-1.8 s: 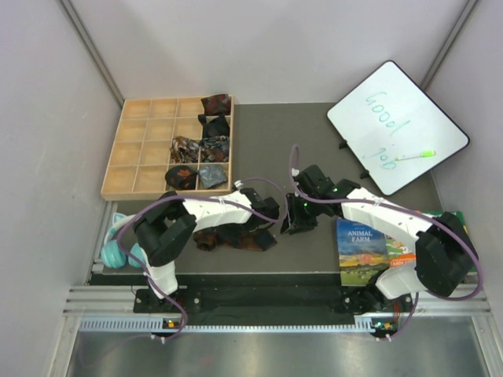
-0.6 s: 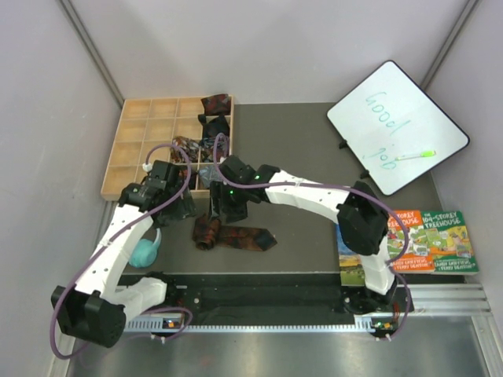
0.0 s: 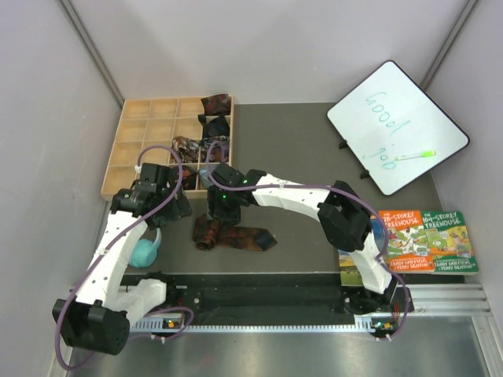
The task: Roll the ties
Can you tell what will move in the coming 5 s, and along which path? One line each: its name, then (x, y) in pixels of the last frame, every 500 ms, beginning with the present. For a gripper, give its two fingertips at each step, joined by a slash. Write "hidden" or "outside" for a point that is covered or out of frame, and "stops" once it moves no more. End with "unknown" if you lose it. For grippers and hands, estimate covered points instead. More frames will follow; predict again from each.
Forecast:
brown and red patterned tie: (232, 237) (232, 238) (233, 238) (236, 238) (237, 239) (239, 239) (240, 239) (244, 241) (248, 243) (261, 243) (266, 244)
left gripper: (174, 221)/(191, 214) (174, 223)/(191, 215) (174, 224)/(191, 217) (177, 231)/(196, 221) (186, 237)/(207, 226) (196, 240)/(216, 230) (202, 238)/(221, 232) (215, 236)/(232, 232) (230, 235)/(248, 233) (246, 235)/(263, 233) (259, 238)/(275, 235)
right gripper: (209, 221)/(224, 225) (214, 227)/(226, 230) (220, 233)/(230, 235) (231, 238)/(240, 238) (235, 238)/(244, 238) (237, 238)/(246, 238) (238, 238)/(246, 238) (241, 236)/(250, 236) (251, 232)/(261, 234) (273, 231)/(283, 234) (293, 230)/(301, 238)

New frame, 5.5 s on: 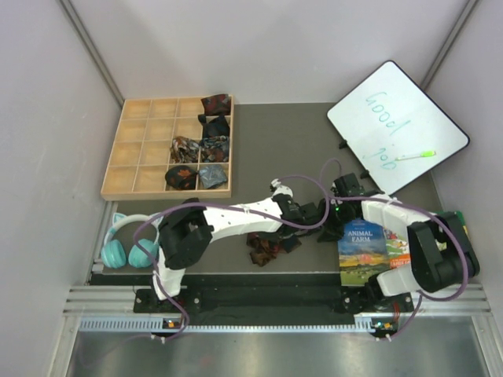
brown and red patterned tie: (270, 245) (285, 246) (291, 245) (289, 243) (285, 241) (283, 242) (279, 242) (273, 244) (268, 246) (268, 245) (264, 245)
left gripper: (271, 240)/(285, 236) (300, 248)/(306, 238) (312, 251)/(314, 239) (284, 240)/(294, 233) (245, 227)/(263, 225) (257, 236)/(270, 231) (263, 241)/(277, 238) (266, 245)/(280, 241) (268, 247)/(282, 244) (267, 249)/(280, 244) (260, 247)/(273, 243)
right gripper: (313, 229)/(318, 241) (325, 225)/(332, 238) (327, 224)/(336, 238) (318, 227)/(328, 239) (305, 231)/(315, 240) (299, 234)/(308, 240) (290, 231)/(301, 238) (283, 230)/(292, 237) (276, 229)/(284, 237) (277, 231)/(286, 237) (284, 214)/(295, 226)

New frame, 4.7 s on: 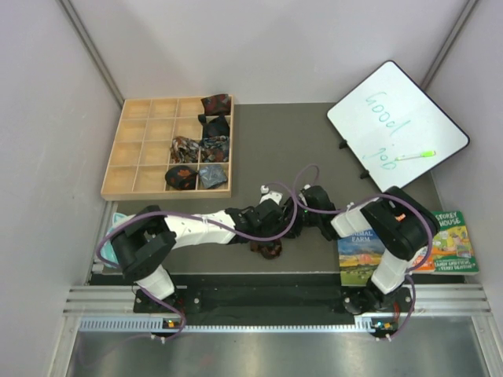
brown and red patterned tie: (267, 245) (261, 246) (238, 215) (186, 175) (159, 152) (155, 150) (150, 147) (146, 150) stops
left gripper: (264, 247)/(277, 243) (257, 247)/(270, 243) (234, 220)/(245, 213) (180, 174)/(191, 170) (159, 150)/(170, 146) (159, 148)/(170, 145) (159, 147)/(170, 144) (152, 147)/(163, 144) (149, 147)/(161, 144) (149, 147)/(164, 143) (148, 142)/(167, 137)
right gripper: (277, 231)/(286, 237) (290, 199)/(302, 215) (303, 206)/(320, 221) (294, 223)/(314, 232) (290, 229)/(310, 236) (288, 228)/(307, 235) (285, 228)/(304, 233) stops

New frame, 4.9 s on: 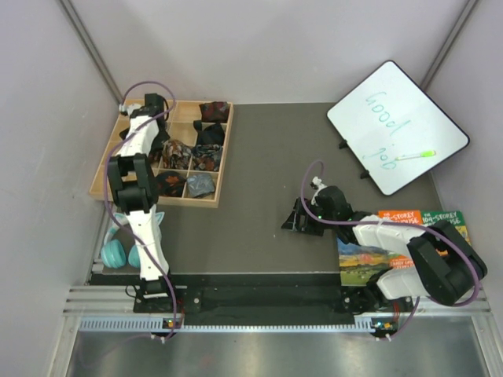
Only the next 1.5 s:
left gripper: (149, 144)/(167, 140) (146, 138)/(165, 130) (166, 177)/(185, 169) (187, 217)/(205, 208)
right gripper: (281, 228)/(300, 232) (280, 228)/(299, 232) (284, 232)/(302, 238) (289, 236)/(305, 243)

